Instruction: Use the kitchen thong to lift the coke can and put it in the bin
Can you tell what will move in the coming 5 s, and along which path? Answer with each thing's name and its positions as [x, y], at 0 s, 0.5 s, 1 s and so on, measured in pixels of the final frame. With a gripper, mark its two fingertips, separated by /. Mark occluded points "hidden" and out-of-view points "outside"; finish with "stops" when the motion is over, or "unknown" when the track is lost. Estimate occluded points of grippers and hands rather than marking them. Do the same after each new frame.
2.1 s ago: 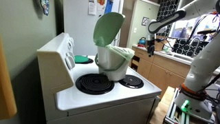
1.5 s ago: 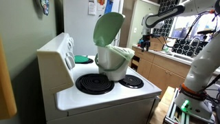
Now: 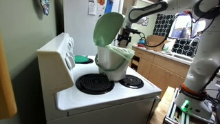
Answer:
gripper: [126, 46]/[119, 45] [125, 47]/[118, 46] [121, 48]/[115, 47] [117, 49]/[110, 48] [114, 51]/[108, 50] [114, 52]/[108, 52] [113, 52]/[108, 52] [114, 49]/[109, 49] [120, 49]/[116, 49] [120, 50]/[115, 51] [121, 51]/[116, 52]

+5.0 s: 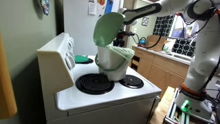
gripper: [121, 51]/[116, 52] [121, 54]/[116, 55] [121, 56]/[117, 57] [121, 56]/[117, 57] [123, 54]/[117, 55] [124, 53]/[118, 54] [124, 54]/[117, 53] [123, 59]/[115, 58] [120, 63]/[113, 61] [121, 64]/[114, 62] [120, 65]/[114, 64]

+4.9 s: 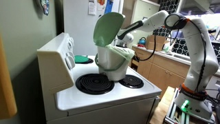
red coke can: hidden hidden hidden hidden [129, 43] [129, 37] [123, 38] [117, 39] [114, 40] stops
black-tipped kitchen tongs: hidden hidden hidden hidden [128, 48] [129, 43] [123, 44] [117, 44] [114, 45] stops
gripper: [121, 65]/[114, 63] [120, 65]/[114, 64] [121, 64]/[115, 63] [125, 57]/[119, 56] [131, 51]/[125, 50] [132, 45]/[126, 44] [127, 42]/[121, 41] [120, 44]/[114, 43] [117, 45]/[111, 44] stops

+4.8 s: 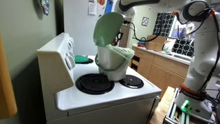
gripper: [116, 45]/[110, 43] [116, 46]/[109, 45] [115, 47]/[108, 46] [114, 45]/[107, 45] [114, 46]/[107, 45] [114, 47]/[107, 47] [115, 48]/[108, 47] [115, 48]/[108, 47] [113, 48]/[110, 48] [114, 44]/[112, 44] [118, 42]/[115, 42]

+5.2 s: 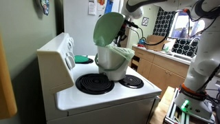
black-tipped kitchen tongs: [117, 44] [119, 47] [122, 48] hidden [128, 63] [126, 66] stops
gripper: [118, 45]/[116, 44] [119, 47]/[117, 46] [122, 48]/[120, 47] [126, 54]/[124, 54] [127, 65]/[125, 64] [126, 68]/[124, 67] [128, 64]/[122, 62] [127, 64]/[119, 62] [129, 57]/[121, 55] [140, 49]/[131, 48] [140, 40]/[132, 37]

